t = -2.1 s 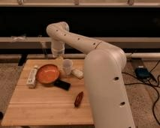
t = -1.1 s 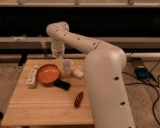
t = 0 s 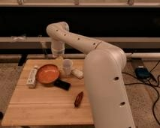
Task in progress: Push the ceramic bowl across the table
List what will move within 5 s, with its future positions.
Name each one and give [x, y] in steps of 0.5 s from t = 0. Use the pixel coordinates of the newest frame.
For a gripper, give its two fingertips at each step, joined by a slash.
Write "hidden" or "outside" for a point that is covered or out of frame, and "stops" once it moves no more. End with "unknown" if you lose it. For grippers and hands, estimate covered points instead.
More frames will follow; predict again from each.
robot's right gripper: [59, 70]/[53, 59] [59, 70]/[53, 59] [53, 71]/[45, 60] [49, 76]/[44, 69] [48, 75]/[47, 74] [48, 78]/[47, 78] [46, 84]/[46, 83] [47, 84]/[46, 83] [47, 82]/[46, 81] stops

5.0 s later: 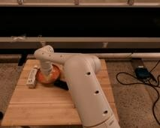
orange ceramic bowl: [48, 74] [48, 76] [46, 81] [44, 86] [43, 91] stops
robot's right gripper: [47, 82]/[46, 81] [47, 85]/[46, 85] [43, 91]/[43, 90] [38, 101]/[37, 101] [38, 103]/[37, 103] [39, 96]/[37, 96] [41, 90]/[34, 88] stops

